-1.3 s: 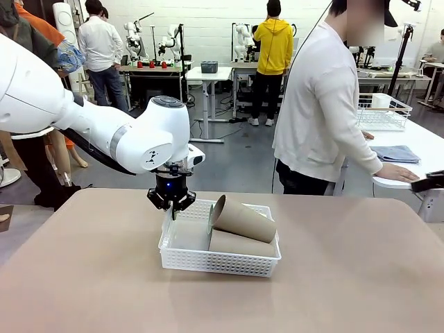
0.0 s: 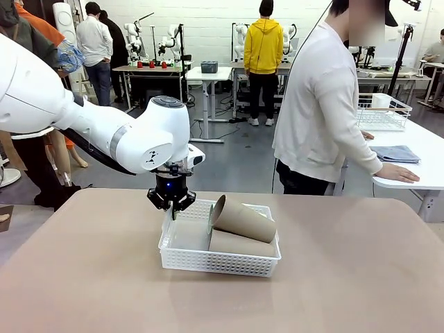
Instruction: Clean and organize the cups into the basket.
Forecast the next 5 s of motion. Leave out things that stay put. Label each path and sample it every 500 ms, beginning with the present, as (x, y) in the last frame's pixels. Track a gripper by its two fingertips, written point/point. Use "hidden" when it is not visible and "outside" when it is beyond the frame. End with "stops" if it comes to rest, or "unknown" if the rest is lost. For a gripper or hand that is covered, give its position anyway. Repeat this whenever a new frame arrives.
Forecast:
white plastic basket: (219, 239) (219, 239) (206, 239) (143, 241) (108, 241) stops
beige cup: (243, 219) (243, 219) (231, 220) (167, 222) (132, 222) stops
beige cup: (241, 248) (241, 248) (228, 248) (159, 250) (123, 250) stops
pale green cup: (237, 223) (237, 223) (228, 224) (171, 225) (138, 225) stops
robot's left gripper: (174, 217)/(172, 217) (174, 217)/(172, 217) (163, 219)/(162, 219) (112, 222)/(110, 222) (79, 225)/(78, 225) (86, 228)/(64, 225) (86, 230)/(59, 227) (88, 230)/(57, 226) (102, 208)/(70, 212) (86, 201)/(49, 202) (85, 201)/(48, 202)

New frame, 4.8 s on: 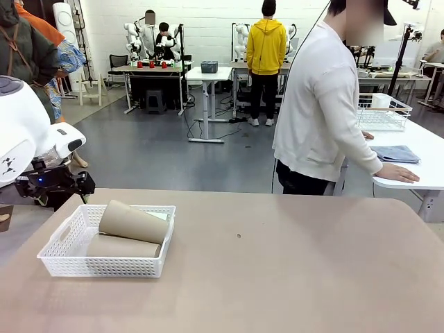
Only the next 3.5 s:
robot's left gripper: (85, 201)/(48, 202) (85, 201)/(49, 202) (84, 199)/(53, 195) (47, 215)/(21, 203) (40, 207)/(15, 205) outside outside outside

